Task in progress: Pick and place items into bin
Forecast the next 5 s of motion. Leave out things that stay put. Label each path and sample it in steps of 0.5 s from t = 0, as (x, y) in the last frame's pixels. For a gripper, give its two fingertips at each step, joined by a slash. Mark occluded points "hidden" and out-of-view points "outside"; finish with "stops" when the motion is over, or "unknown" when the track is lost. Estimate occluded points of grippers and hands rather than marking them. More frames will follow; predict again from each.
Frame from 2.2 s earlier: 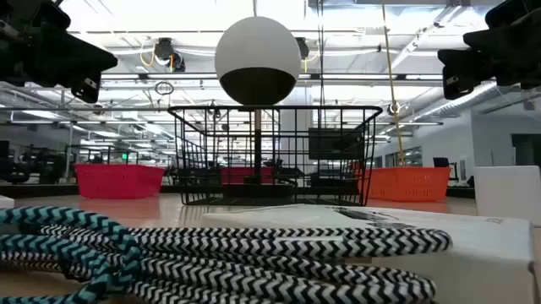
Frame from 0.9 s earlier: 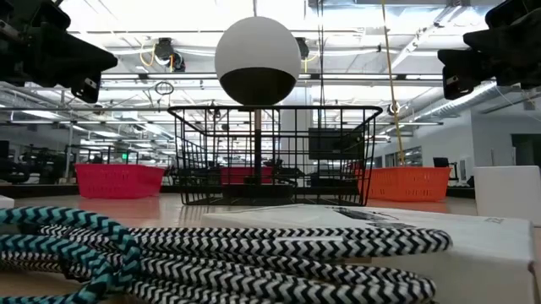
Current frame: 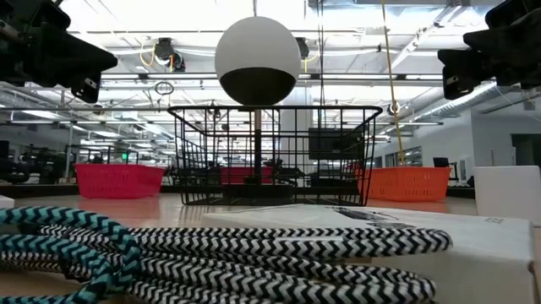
black-and-white braided cable: (211, 265) (211, 265) (211, 265) (211, 265) (211, 265) (211, 265) (211, 265) (211, 265) (211, 265) (217, 261) (230, 252)
robot's left gripper: (117, 61)/(113, 58) (117, 61)/(113, 58) (117, 61)/(113, 58) (117, 61)/(113, 58) (118, 48)/(115, 45) (118, 47)/(115, 43) (118, 50)/(115, 46) (124, 57)/(121, 53) (127, 61)/(125, 57) (127, 67)/(125, 64) (127, 69)/(125, 65)
robot's right gripper: (466, 38)/(443, 52) (464, 34)/(441, 49) outside/(437, 9) outside/(408, 20) outside/(302, 19) outside/(210, 16) (164, 86)/(175, 105) (138, 125)/(157, 151) (92, 158)/(128, 174) (53, 241)/(104, 230) (88, 251)/(119, 241)

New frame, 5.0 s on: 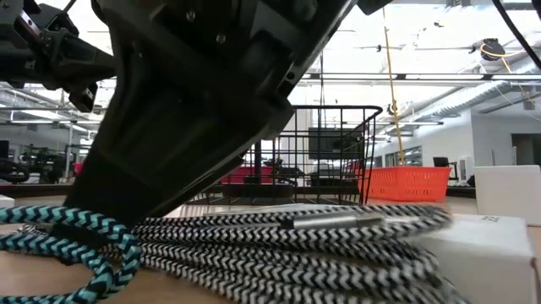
black-and-white braided cable: (230, 252) (171, 179) (112, 106) (164, 15) (169, 12) (176, 5) (156, 21) (146, 34) (143, 43) (139, 38) (126, 19)
flat white box: (380, 248) (372, 236) (363, 224) stops
robot's left gripper: (127, 69)/(125, 65) (127, 66)/(125, 63) (124, 60)/(122, 55) (112, 39)/(102, 26) (102, 5)/outside (116, 23)/outside (120, 18)/outside (123, 17)/outside (120, 14)/outside (114, 7)/(112, 4) (123, 13)/(122, 10)
robot's right gripper: (88, 251)/(119, 241) (79, 218)/(83, 218) (60, 84)/(63, 87) outside outside outside outside (122, 17)/(123, 19) (118, 16)/(119, 18) (112, 12)/(118, 21) outside

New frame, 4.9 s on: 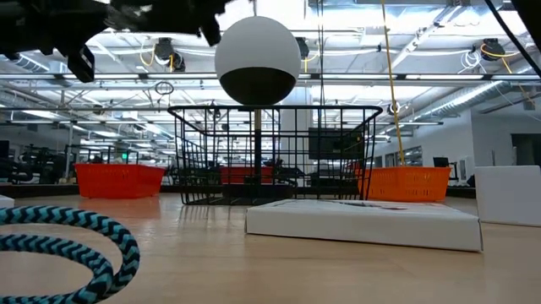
black-and-white braided cable: (127, 15) (123, 36) (118, 57) (121, 90) (130, 121) (129, 147) hidden hidden hidden hidden hidden
robot's left gripper: (120, 13)/(118, 10) (132, 22)/(132, 20) (114, 34)/(115, 33) (121, 63)/(122, 62) (138, 93)/(140, 92) (138, 123)/(141, 123) (139, 129)/(147, 127) (141, 128)/(157, 122) (152, 96)/(163, 83) (168, 72)/(176, 56) (166, 73)/(175, 56)
robot's right gripper: outside/(124, 13) outside outside (161, 22)/(169, 50) (162, 26)/(170, 53) (161, 25)/(171, 53) (161, 25)/(171, 53) (160, 37)/(170, 63) (147, 34)/(160, 69) (116, 84)/(140, 119) (22, 132)/(88, 175)

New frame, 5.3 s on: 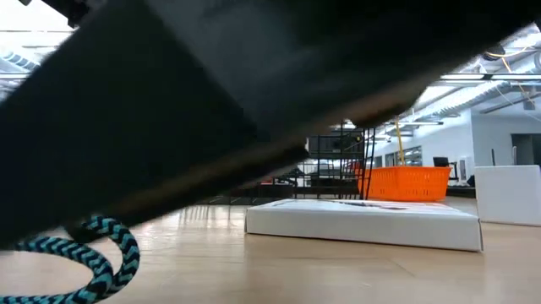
teal braided cable: (46, 256) (42, 246) (65, 166) (105, 40) (187, 6) (204, 3) (203, 4) (197, 3) (181, 16) (162, 28) (146, 28)
robot's left gripper: (166, 73)/(176, 56) (166, 73)/(175, 55) (168, 74)/(176, 54) (169, 6)/outside outside outside outside outside outside (132, 7)/(132, 4) (116, 12)/(117, 11)
robot's right gripper: (19, 242)/(90, 241) (41, 272)/(73, 267) (80, 150)/(82, 151) (183, 47)/(183, 47) outside (247, 8)/(247, 8) (242, 14)/(242, 14) (238, 9)/(241, 15) (262, 8)/(265, 25) outside outside

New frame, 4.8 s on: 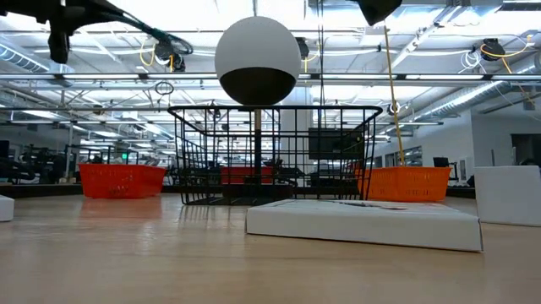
teal braided cable: (150, 31) (140, 23) (155, 41) (171, 82) (138, 126) (133, 117) (123, 145) (123, 154) hidden hidden hidden
robot's left gripper: (121, 14)/(121, 11) (112, 2)/outside (131, 17)/(132, 16) (154, 55)/(154, 55) (130, 98)/(131, 98) (128, 84)/(129, 84) (129, 125)/(130, 124) (132, 139)/(136, 139) (127, 139)/(143, 138) (135, 125)/(152, 120) (146, 91)/(158, 79)
robot's right gripper: outside outside outside outside outside outside/(277, 17) outside/(277, 16) outside/(277, 16) outside/(277, 16) outside/(277, 16) outside/(300, 18)

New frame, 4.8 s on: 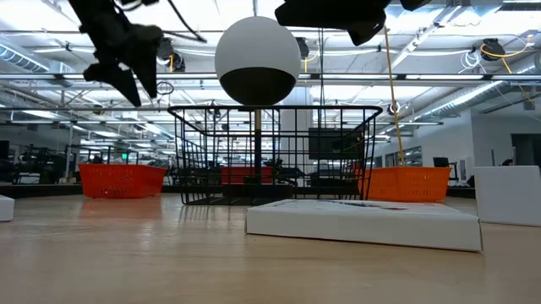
small white box: (509, 196) (509, 196) (509, 196) (509, 196) (509, 196) (476, 164) (421, 112) (366, 60) (326, 53) (297, 77) (274, 96)
robot's left gripper: (142, 104)/(157, 95) (174, 48)/(181, 24) outside outside outside outside outside outside outside stops
robot's right gripper: outside/(279, 17) (352, 23)/(343, 39) (439, 83)/(428, 91) (499, 156)/(483, 155) (506, 187)/(489, 187) (499, 186)/(491, 186) (464, 156)/(454, 162) (369, 63)/(362, 77) (311, 2)/(312, 14) (283, 45)/(286, 53) (267, 100)/(271, 106)

